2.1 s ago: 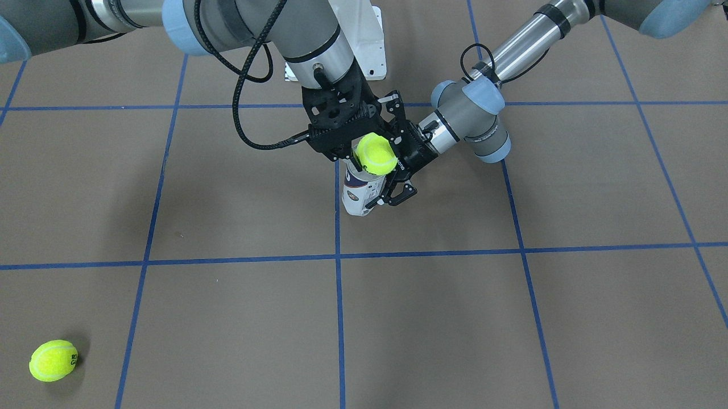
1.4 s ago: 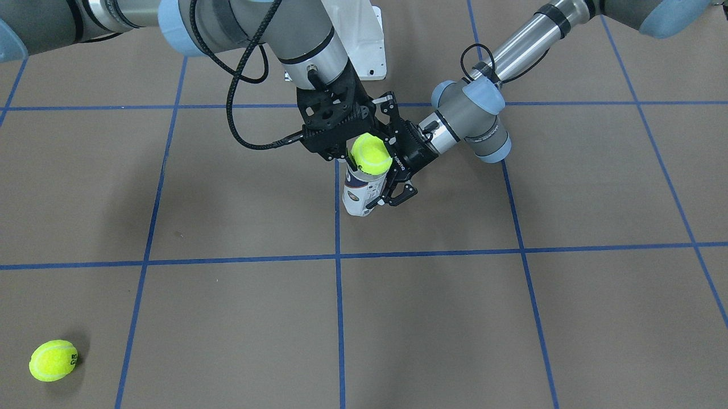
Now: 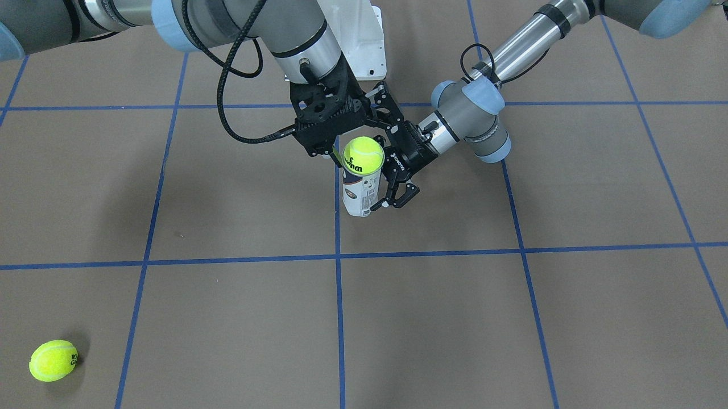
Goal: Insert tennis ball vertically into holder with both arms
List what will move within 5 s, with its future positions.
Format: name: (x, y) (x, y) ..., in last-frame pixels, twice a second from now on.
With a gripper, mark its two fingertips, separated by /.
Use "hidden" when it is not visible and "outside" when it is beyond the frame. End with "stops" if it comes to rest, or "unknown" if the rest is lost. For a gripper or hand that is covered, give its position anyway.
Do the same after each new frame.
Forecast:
yellow tennis ball: (363, 156) (365, 156) (366, 157) (366, 158) (367, 158) (367, 160) (364, 179) (360, 197) stops
robot's right gripper: (392, 146)/(343, 165) (388, 145)/(339, 164) (387, 144)/(339, 163) (380, 151)/(348, 163) (365, 159)/(365, 159) (369, 157)/(369, 157) (364, 160)/(364, 160) (365, 159)/(365, 159) (378, 145)/(351, 156) (380, 133)/(334, 153) (363, 134)/(315, 153)

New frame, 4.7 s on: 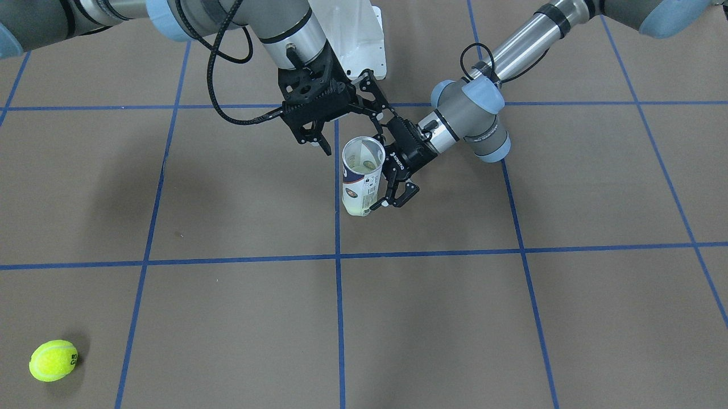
robot's right gripper: (378, 134)/(332, 154) (346, 136)/(298, 155) (237, 190)/(186, 199) (118, 270)/(60, 274) (69, 335)/(10, 341) (61, 347)/(3, 352) (75, 349)/(19, 354) (71, 348)/(15, 355) (75, 352)/(18, 359) (80, 354)/(23, 361) (78, 354)/(26, 361)

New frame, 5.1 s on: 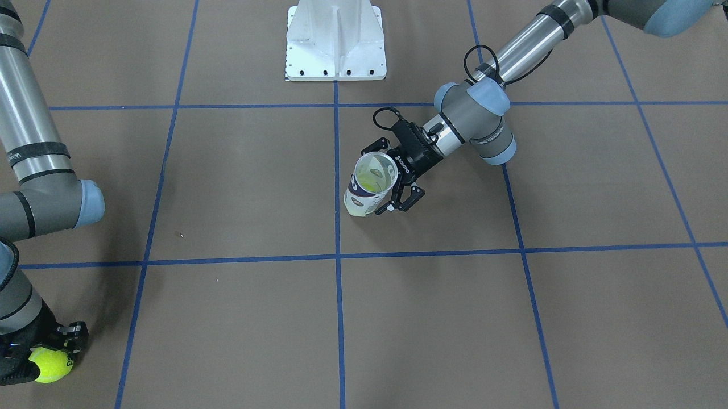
yellow tennis ball: (50, 361) (47, 362) (90, 338) (216, 269) (300, 218) (326, 193) (351, 170) (361, 159) (364, 155) (363, 166) (359, 181)
robot's right gripper: (76, 356)/(28, 362) (56, 375)/(12, 382) (131, 316)/(84, 325) (285, 239)/(243, 251) (322, 209)/(282, 222) (350, 179)/(313, 193) (373, 157)/(337, 171) (381, 149)/(347, 163) (382, 147)/(349, 160) (385, 142)/(344, 158) (390, 133)/(342, 152)

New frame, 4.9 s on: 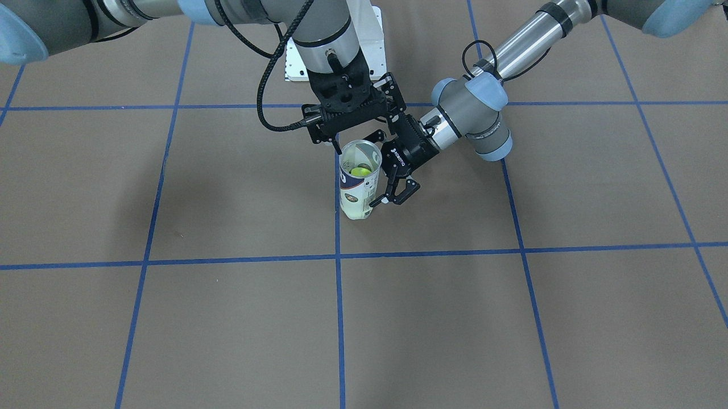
robot's left gripper: (369, 204)/(349, 171) (371, 204)/(350, 171) (386, 195)/(367, 161) (442, 204)/(420, 167) (562, 248)/(521, 213) (690, 269)/(634, 250) outside/(685, 248) outside outside outside outside
robot's right gripper: (390, 134)/(342, 152) (386, 129)/(339, 148) (382, 128)/(335, 147) (339, 132)/(290, 147) (223, 175)/(169, 182) (71, 209)/(8, 215) outside outside outside outside outside

